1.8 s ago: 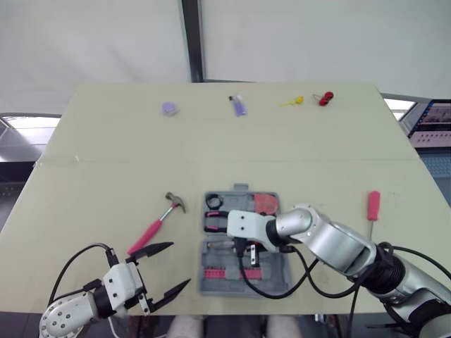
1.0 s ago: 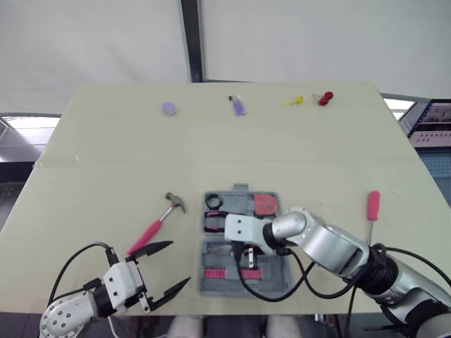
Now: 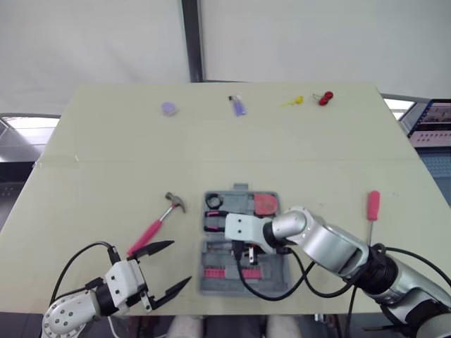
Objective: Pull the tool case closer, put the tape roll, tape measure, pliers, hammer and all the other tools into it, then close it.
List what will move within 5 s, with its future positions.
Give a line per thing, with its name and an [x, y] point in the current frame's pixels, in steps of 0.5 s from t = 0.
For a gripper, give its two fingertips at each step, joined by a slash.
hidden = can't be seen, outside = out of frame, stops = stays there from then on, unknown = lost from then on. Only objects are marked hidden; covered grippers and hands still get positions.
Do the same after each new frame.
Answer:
grey tool case: [244, 244] [243, 237] stops
clear tester screwdriver: [231, 246] [233, 238] stops
left gripper: [175, 241]/[192, 276] [175, 240]/[193, 275] [175, 236]/[193, 269] [175, 232]/[193, 265] [175, 231]/[192, 265] [175, 230]/[193, 263] [175, 229]/[194, 262] [176, 227]/[195, 261] [176, 226]/[194, 258] [133, 213]/[156, 235] [55, 221]/[87, 226]
right gripper: [233, 244]/[233, 248] [237, 236]/[235, 255] [231, 236]/[237, 241] [229, 227]/[230, 230] [233, 230]/[233, 233] [235, 233]/[235, 236] [236, 233]/[236, 237] [235, 234]/[235, 237] [235, 234]/[237, 238] [292, 214]/[282, 227] [391, 219]/[366, 227]

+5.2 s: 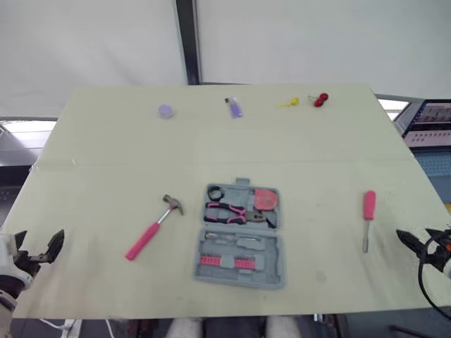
pink-handled hammer: [154, 227] [153, 227] [155, 226] [157, 224] [158, 224] [158, 224] [160, 225] [159, 211] [198, 209] [216, 218] [226, 231]
left gripper: [27, 230]/[63, 229] [50, 232]/[83, 232] [103, 217]/[129, 226] [145, 204]/[166, 219] [163, 200]/[181, 212] [173, 204]/[179, 208] [176, 207]/[181, 209] [185, 198]/[190, 203] [226, 206]/[229, 211] [243, 218]/[245, 224] [252, 232]/[253, 238]
right gripper: [425, 229]/[396, 230] [395, 225]/[370, 232] [316, 204]/[302, 228] [260, 188]/[254, 224] [253, 184]/[249, 221] [254, 183]/[249, 220] [254, 184]/[249, 220] [266, 185]/[258, 218] [294, 198]/[285, 231] [306, 208]/[298, 242] [312, 217]/[303, 251]

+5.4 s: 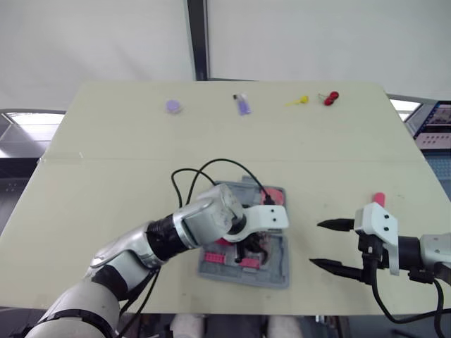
pink-handled hammer: [235, 243] [244, 245] [246, 247] [247, 247] [248, 249] [248, 250] [246, 250] stops
left gripper: [259, 244]/[259, 249] [269, 247]/[269, 252] [272, 248]/[271, 254] [273, 249]/[272, 254] [276, 250]/[273, 262] [280, 249]/[277, 260] [271, 231]/[271, 242] [251, 236]/[252, 241] [246, 247]/[246, 250] stops

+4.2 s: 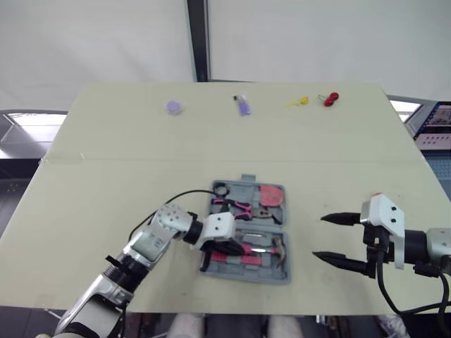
left gripper: [245, 250]/[245, 254] [245, 248]/[245, 252] [246, 246]/[246, 250] [246, 245]/[246, 248] [245, 244]/[245, 247] [245, 244]/[245, 247] [246, 245]/[246, 248] [247, 247]/[247, 251] [248, 250]/[248, 254] [213, 213]/[222, 229] [132, 208]/[152, 221]
right gripper: [320, 218]/[312, 253] [320, 219]/[312, 253] [321, 219]/[313, 253] [321, 220]/[313, 254] [320, 221]/[312, 254] [318, 221]/[310, 254] [312, 219]/[304, 255] [310, 218]/[303, 255] [311, 218]/[304, 254] [344, 205]/[330, 232] [405, 210]/[379, 221]

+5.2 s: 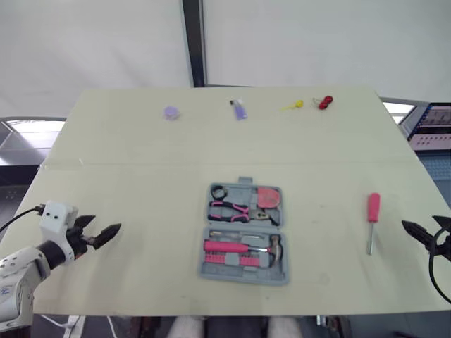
pink-handled screwdriver: [372, 221] [373, 221] [372, 220] [373, 219] [376, 219] [339, 217] [276, 241] [240, 261] [235, 267] [234, 268] [232, 270]
left gripper: [96, 216]/[121, 224] [114, 202]/[139, 211] [201, 187]/[216, 211] [273, 186]/[280, 222] [285, 189]/[291, 225] [245, 201]/[248, 238] [194, 232]/[193, 270] [178, 262]/[180, 307] [170, 258]/[174, 300] [170, 255]/[175, 297] [171, 253]/[176, 295]
right gripper: [432, 216]/[402, 220] [425, 218]/[394, 219] [400, 220]/[372, 216] [382, 224]/[361, 219] [381, 224]/[369, 222] [339, 217]/[334, 222] [273, 234]/[272, 246] [243, 258]/[242, 265] [238, 264]/[237, 270] stops

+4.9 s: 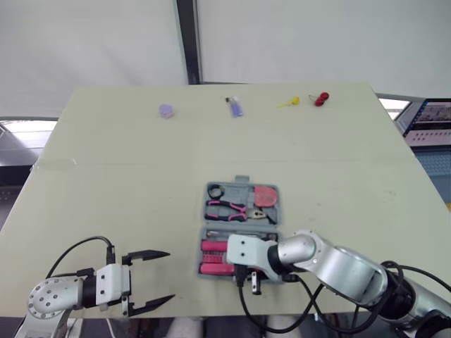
left gripper: [171, 254]/[175, 295] [171, 252]/[176, 293] [171, 250]/[176, 291] [171, 249]/[176, 289] [173, 250]/[178, 290] [177, 247]/[182, 286] [179, 244]/[183, 283] [178, 243]/[183, 282] stops
right gripper: [236, 267]/[235, 273] [235, 266]/[234, 272] [234, 266]/[233, 272] [232, 266]/[232, 273] [233, 264]/[232, 273] [228, 256]/[228, 263] [225, 259]/[227, 263] [228, 265]/[230, 268] stops

